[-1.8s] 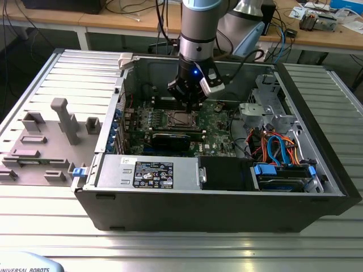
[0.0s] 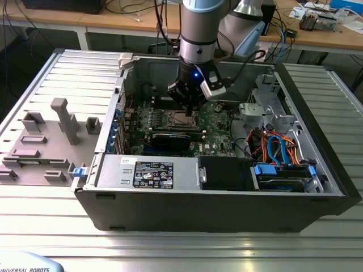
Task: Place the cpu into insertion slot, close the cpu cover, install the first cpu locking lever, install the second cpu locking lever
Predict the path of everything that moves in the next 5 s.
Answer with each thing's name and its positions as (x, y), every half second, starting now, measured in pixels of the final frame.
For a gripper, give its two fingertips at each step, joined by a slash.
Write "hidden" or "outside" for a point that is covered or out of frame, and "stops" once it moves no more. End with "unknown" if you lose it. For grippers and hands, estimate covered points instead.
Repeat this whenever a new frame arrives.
gripper: (189, 115)/(188, 115) (189, 116)/(188, 116) (189, 116)/(188, 116) (189, 116)/(188, 116) (189, 116)/(188, 116) (189, 115)/(189, 115) (189, 115)/(189, 115) (189, 115)/(189, 115) (189, 117)/(189, 117) (189, 120)/(189, 120) (186, 122)/(185, 122)

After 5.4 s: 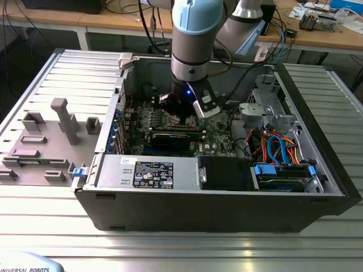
gripper: (183, 123)/(183, 123) (179, 124)/(178, 124) (174, 125)/(174, 125) (173, 127)/(172, 127) (169, 127)/(168, 127) stops

